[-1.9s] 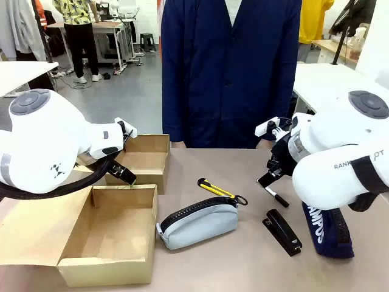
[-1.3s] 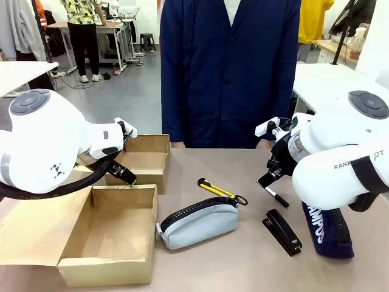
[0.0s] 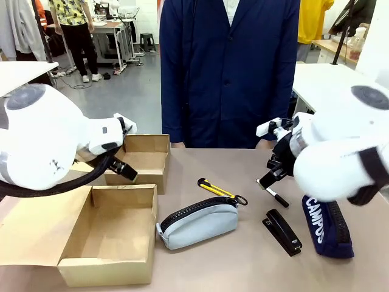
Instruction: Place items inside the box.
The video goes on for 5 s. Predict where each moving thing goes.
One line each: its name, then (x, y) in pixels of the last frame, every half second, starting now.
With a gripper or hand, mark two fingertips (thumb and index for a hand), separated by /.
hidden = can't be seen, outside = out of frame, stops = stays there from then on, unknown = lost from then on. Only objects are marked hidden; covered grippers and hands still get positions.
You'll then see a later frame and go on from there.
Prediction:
black stapler: (282, 232) (282, 232) (282, 232) (282, 232) (282, 232) (278, 224) (256, 183) (234, 141) (186, 136) (134, 150) (132, 159)
hand on the left: (185, 159)/(180, 169) (185, 159)/(180, 169) (184, 159)/(179, 169) (181, 157)/(176, 167) (179, 155)/(173, 165) (180, 151)/(175, 162) (199, 139)/(198, 153) (218, 127)/(221, 144) (196, 133)/(188, 149) (142, 154)/(126, 161) (147, 153)/(135, 161)
hand on the right: (255, 156)/(260, 167) (255, 156)/(259, 167) (255, 161)/(261, 173) (258, 184)/(269, 199) (262, 207)/(278, 225) (262, 218)/(280, 237) (245, 177)/(257, 191) (229, 136)/(233, 145) (216, 104)/(216, 121) (239, 137)/(238, 143) (251, 152)/(255, 162)
robot's left gripper: (136, 179)/(116, 166) (87, 142)/(75, 145) outside outside outside stops
robot's right gripper: (282, 172)/(261, 185) (368, 144)/(355, 128) outside outside outside outside outside outside (370, 153)/(360, 137) (358, 156)/(346, 146) (307, 154)/(300, 162)

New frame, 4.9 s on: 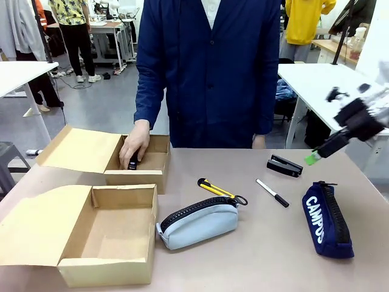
black stapler: (284, 165) (284, 165) (284, 165) (284, 165) (286, 164) (295, 156) (353, 139) hidden hidden hidden (205, 202)
yellow utility knife: (217, 189) (217, 189) (217, 189) (217, 189) (217, 189) (217, 189) (217, 189) (220, 188) (205, 182) (179, 173) (153, 165)
hand on the left: (139, 160)/(126, 168) (177, 127)/(171, 131) outside outside outside (215, 137)/(213, 147) (222, 164)/(226, 174) (225, 184)/(232, 193) (208, 178)/(212, 188) (184, 168)/(182, 178) (159, 158)/(152, 168)
hand on the right: (253, 152)/(257, 162) (243, 152)/(247, 162) (241, 151)/(246, 161) (244, 155)/(248, 165) (245, 155)/(250, 165) (254, 154)/(258, 164) (262, 153)/(266, 163) (265, 153)/(268, 164) outside outside outside
robot's right gripper: (312, 155)/(305, 162) (299, 154)/(292, 164) (292, 158)/(283, 169) (285, 162)/(278, 170) (283, 164)/(279, 169) (286, 162)/(282, 167) (347, 137)/(338, 137) outside outside (253, 160)/(246, 150) (200, 202)/(190, 195)

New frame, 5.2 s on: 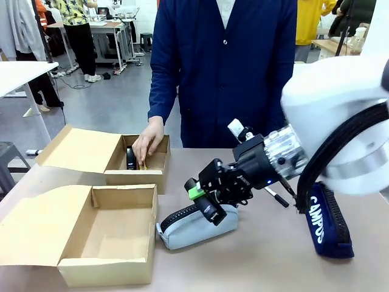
black stapler: (205, 202) (145, 229) (137, 218) (126, 232) (121, 239) stops
white pen with black cap: (272, 193) hidden (272, 193) (272, 193) (272, 193) (272, 193) hidden hidden hidden hidden (146, 130)
hand on the left: (150, 154)/(140, 164) (192, 120)/(187, 127) outside outside outside outside outside outside outside (216, 127)/(218, 136) (161, 130)/(159, 135)
hand on the right: outside outside outside outside outside outside outside outside outside (216, 119)/(222, 130) (236, 137)/(240, 143)
robot's right gripper: (199, 206)/(188, 199) (148, 229)/(131, 224) (140, 218)/(123, 216) (134, 219)/(103, 216) (138, 215)/(101, 211) (151, 212)/(114, 205) (234, 216)/(202, 205) (217, 229)/(184, 223) (146, 240)/(108, 251) (185, 201)/(154, 199) (320, 112)/(311, 77)

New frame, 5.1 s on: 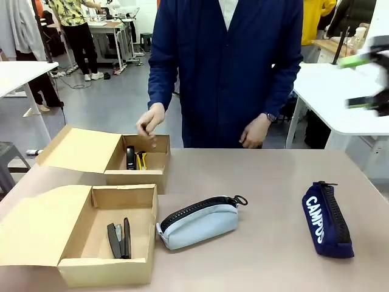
white pen with black cap: (146, 130) (150, 145) (154, 160) (155, 163) stops
navy CAMPUS pencil case: (328, 220) (328, 220) (328, 220) (328, 220) (328, 220) (328, 220) (328, 220) (328, 220) (309, 200) (247, 148) (212, 127)
hand on the left: (148, 131)/(144, 135) (170, 131)/(166, 135) (191, 132)/(188, 136) outside outside outside outside outside (183, 147)/(177, 153) (211, 120)/(215, 126) (204, 109)/(204, 117)
hand on the right: (241, 141)/(244, 146) (244, 145)/(248, 153) (248, 149)/(252, 160) (246, 150)/(250, 162) (244, 150)/(247, 161) (240, 150)/(244, 160) (266, 169)/(278, 179) (312, 201)/(338, 210) (308, 190)/(327, 201) (244, 144)/(258, 149) (215, 98)/(221, 106)
robot's right gripper: (357, 102)/(358, 61) outside outside outside outside outside outside outside/(379, 171) outside/(359, 173) outside outside

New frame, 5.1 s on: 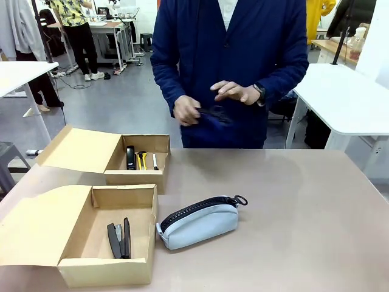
navy CAMPUS pencil case: (207, 125) (146, 147) (148, 153) (150, 158) stops
light blue pencil case: (199, 223) (199, 223) (199, 223) (199, 223) (199, 223) (200, 223) (207, 227) (213, 231) (243, 231) (302, 227) (275, 222)
hand on the left: (200, 108)/(199, 116) (149, 133)/(136, 132) (154, 146)/(140, 150) (158, 154)/(143, 162) (160, 141)/(145, 152) (173, 145)/(167, 154) outside outside outside outside (127, 121)/(122, 131)
hand on the right: (211, 89)/(216, 99) (250, 144)/(255, 149) outside outside outside outside outside outside outside (212, 132)/(214, 138) (132, 128)/(128, 145)
robot's right gripper: outside (317, 202)/(324, 226) (295, 195)/(307, 224) (195, 173)/(203, 202) (188, 195)/(198, 220) (199, 212)/(208, 236) (203, 226)/(205, 234) (209, 231)/(209, 231) (232, 228)/(232, 229) (301, 219)/(300, 220) (304, 220)/(302, 220)

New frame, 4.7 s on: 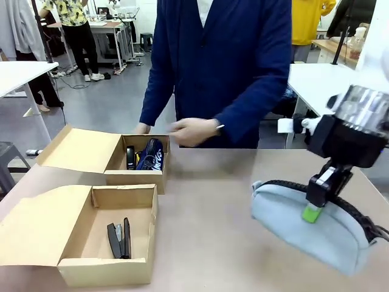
light blue pencil case: (314, 226) (249, 219) (269, 222) (346, 232) (336, 235) (257, 224) (240, 217) (147, 217) (132, 227) (120, 227) (107, 227)
cardboard box with hinged lid: (105, 159) (113, 151) (124, 151) (137, 158) (137, 163) (137, 163) (137, 163) (137, 163) (137, 163) hidden hidden
hand on the left: (147, 139)/(137, 144) (114, 110)/(112, 122) (126, 108)/(121, 118) (167, 126)/(151, 125) (170, 134)/(160, 137) (174, 136)/(162, 139) (168, 135)/(162, 143) outside outside outside outside
hand on the right: (170, 127)/(168, 134) (107, 128)/(101, 151) (105, 135)/(100, 159) (144, 145)/(143, 161) (153, 161)/(153, 176) (158, 163)/(166, 185) (197, 143)/(198, 156) outside (245, 151)/(249, 161) outside outside
robot's right gripper: (309, 219)/(307, 219) (277, 209)/(274, 209) (223, 200)/(220, 199) (340, 221)/(336, 219) (328, 225)/(324, 223) (254, 216)/(251, 214) (249, 207)/(245, 205) (134, 203)/(131, 202) (134, 218)/(131, 218) (116, 193)/(113, 192) (102, 206)/(99, 205)

